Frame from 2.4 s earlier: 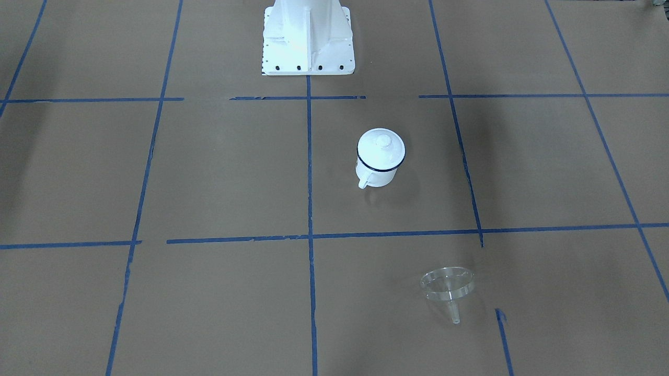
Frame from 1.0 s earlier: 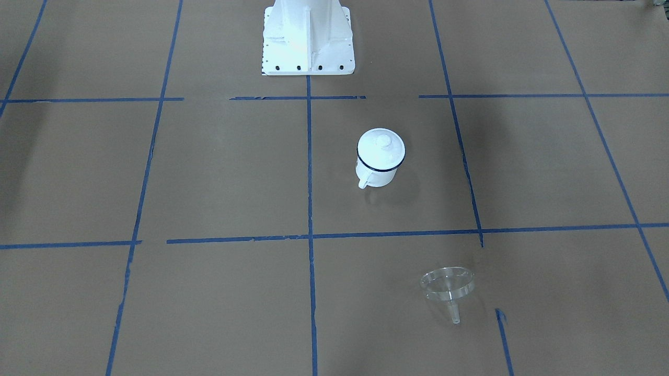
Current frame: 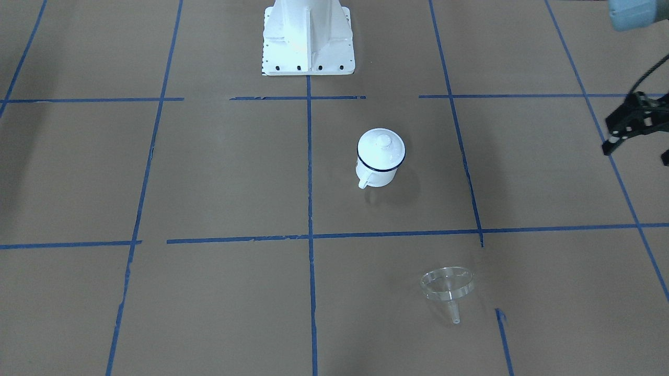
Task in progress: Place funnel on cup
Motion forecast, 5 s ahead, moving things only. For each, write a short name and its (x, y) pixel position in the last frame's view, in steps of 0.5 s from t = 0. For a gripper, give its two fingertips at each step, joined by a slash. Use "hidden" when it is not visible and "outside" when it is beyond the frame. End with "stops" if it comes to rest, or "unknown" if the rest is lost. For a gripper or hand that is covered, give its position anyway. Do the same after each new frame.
white round lid: (380, 148) (380, 148) (380, 148) (380, 148) (380, 148) (380, 148) (380, 148) (391, 145) (414, 137) (453, 141) (454, 150)
robot's left gripper: (664, 161)/(609, 151) (534, 159)/(484, 151) (450, 138)/(408, 136) (412, 129)/(374, 129) (401, 138)/(368, 139) (396, 142)/(371, 142) (391, 142)/(376, 142) (392, 133)/(378, 133) (424, 125)/(407, 125) (472, 131)/(455, 130) (470, 147)/(456, 146)

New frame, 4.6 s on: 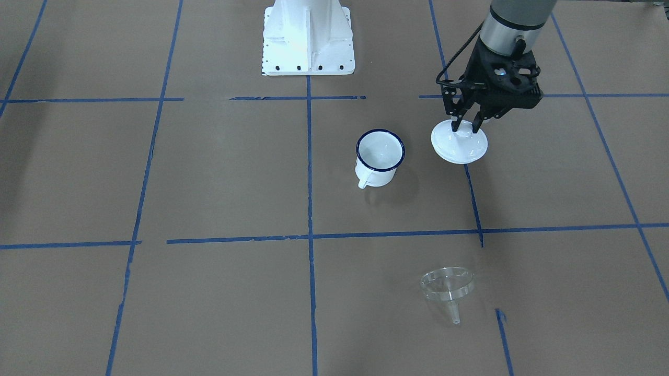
white round lid: (459, 142) (453, 152) (447, 161) (445, 167) stops
robot's left gripper: (476, 132)/(459, 130) (466, 149)/(452, 148) (455, 154)/(441, 153) (456, 161)/(443, 160) (465, 158)/(432, 156) (470, 164)/(433, 163) (455, 185)/(422, 196) (449, 229)/(433, 249) (447, 258)/(440, 280) (449, 271)/(444, 293) (449, 277)/(444, 297)

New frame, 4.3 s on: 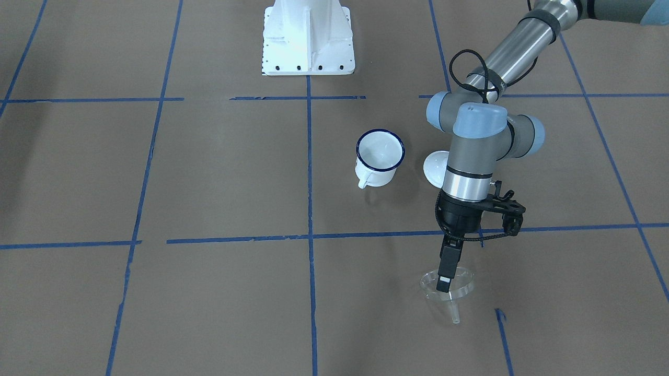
clear funnel: (448, 290) (448, 290) (448, 290) (449, 291) (452, 294) (455, 297) (456, 293) (456, 277) (447, 228) (439, 178) (426, 141)
robot's left gripper: (448, 266)/(442, 288) (449, 274)/(444, 297) (448, 285)/(445, 298) (448, 291)/(447, 297) (448, 293)/(447, 297) (448, 295)/(448, 296) (453, 299)/(453, 300) (451, 271)/(451, 272) (443, 206)/(442, 206) (426, 156)/(424, 157) (390, 125)/(389, 126)

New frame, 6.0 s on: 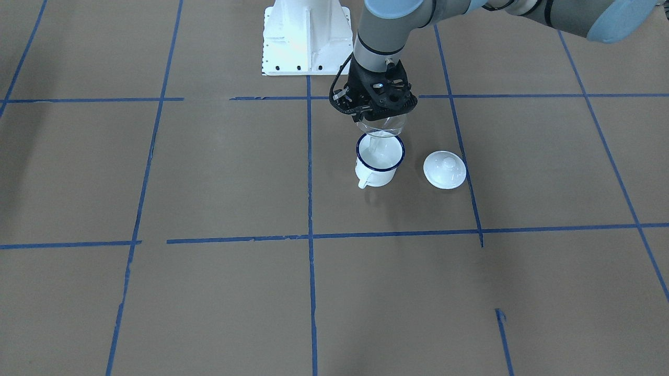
clear funnel: (380, 125) (380, 138) (380, 146) stops
robot's left gripper: (358, 119)/(357, 119) (360, 123)/(358, 123) (370, 122)/(351, 126) (382, 112)/(344, 119) (414, 111)/(370, 110) (506, 158)/(459, 148) (627, 180)/(581, 174) outside/(666, 148) outside outside outside

